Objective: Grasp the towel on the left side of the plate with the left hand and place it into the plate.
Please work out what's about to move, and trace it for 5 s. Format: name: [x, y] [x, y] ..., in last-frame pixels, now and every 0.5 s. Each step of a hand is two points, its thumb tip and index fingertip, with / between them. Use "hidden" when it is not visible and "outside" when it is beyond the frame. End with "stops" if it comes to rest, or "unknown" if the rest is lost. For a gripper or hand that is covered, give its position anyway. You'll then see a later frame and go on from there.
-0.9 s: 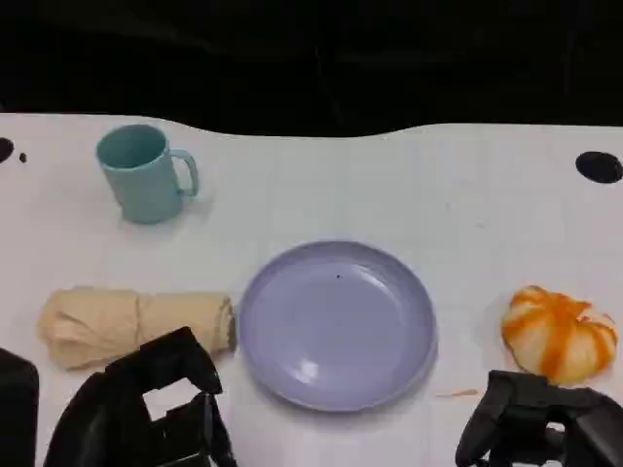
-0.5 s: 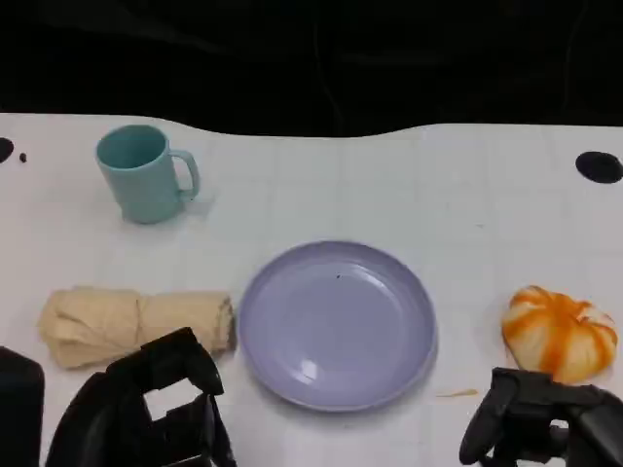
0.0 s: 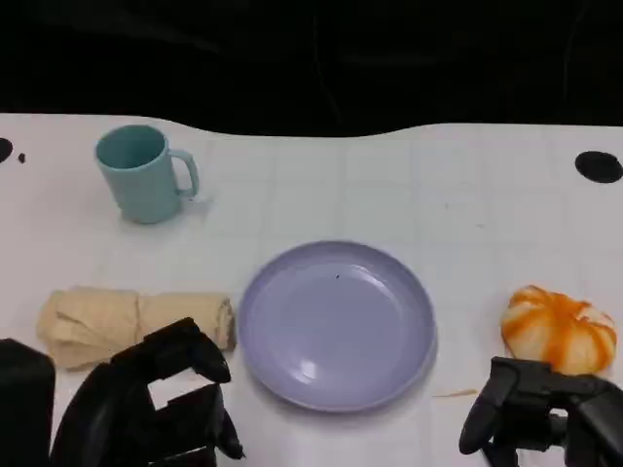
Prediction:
rolled beige towel: [136, 326] [136, 326] [136, 326] [136, 326] [136, 321] [131, 322] [131, 297] [175, 262] [270, 263] [315, 289] [320, 299]
left black robot hand: [239, 455]/[226, 378] [223, 357]/[229, 296] [178, 353]/[199, 263] [145, 349]/[174, 255] [133, 346]/[157, 283] [126, 349]/[151, 290] [136, 328]/[148, 263] [184, 292]/[191, 223] [271, 297]/[289, 220] [303, 317]/[334, 251] [298, 312]/[321, 233]
right black robot hand: [507, 465]/[466, 449] [508, 465]/[459, 444] [508, 465]/[459, 439] [507, 465]/[458, 437] [503, 465]/[455, 440] [501, 465]/[454, 441] [499, 465]/[454, 438] [498, 465]/[454, 438] [494, 465]/[450, 440] stops

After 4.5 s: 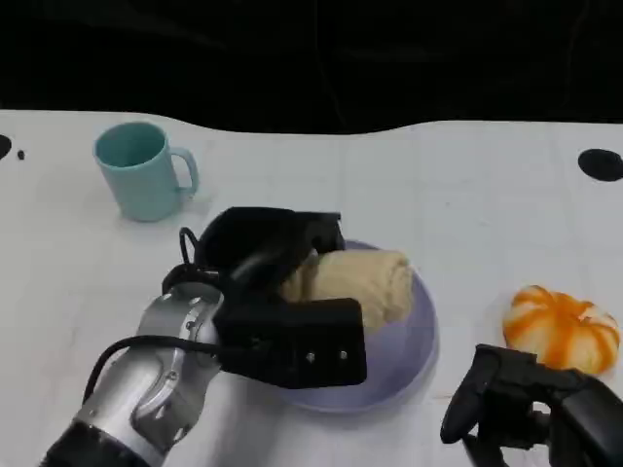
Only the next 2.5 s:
rolled beige towel: [315, 289] [320, 299] [325, 309] [329, 317] stops
left black robot hand: [303, 317]/[334, 251] [298, 312]/[321, 233] [294, 307]/[308, 215] [280, 299]/[290, 216] [236, 392]/[240, 323] [249, 465]/[229, 384]

